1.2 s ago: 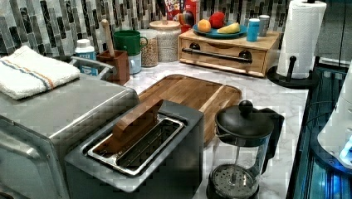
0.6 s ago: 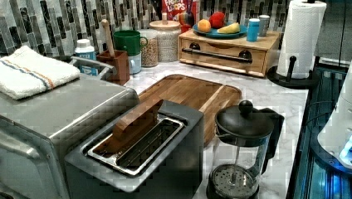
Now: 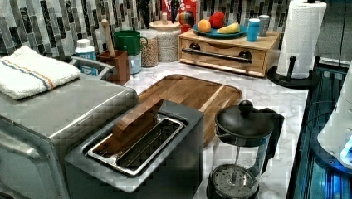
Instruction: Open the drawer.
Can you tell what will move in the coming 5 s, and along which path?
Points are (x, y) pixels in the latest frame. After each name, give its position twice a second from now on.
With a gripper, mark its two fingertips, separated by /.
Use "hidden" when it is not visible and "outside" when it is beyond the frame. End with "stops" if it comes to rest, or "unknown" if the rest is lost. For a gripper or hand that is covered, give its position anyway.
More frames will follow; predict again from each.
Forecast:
black robot gripper: (147, 28)/(173, 23) (164, 42)/(184, 34) (179, 50)/(193, 39) (187, 50)/(198, 39) (193, 48)/(203, 35) (190, 53)/(199, 41) (197, 61)/(205, 49) (204, 68)/(211, 55) (204, 67)/(214, 55) (202, 67)/(213, 56) (191, 74)/(203, 65)

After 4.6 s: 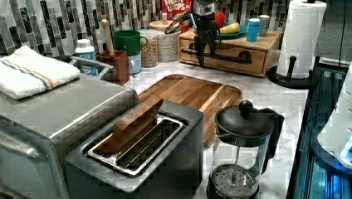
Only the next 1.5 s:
wooden drawer with black handle: (222, 57) (218, 61) (212, 65) (210, 67)
black robot gripper: (202, 67)/(213, 56) (188, 76)/(201, 67) (176, 85)/(190, 75) (170, 88)/(186, 79)

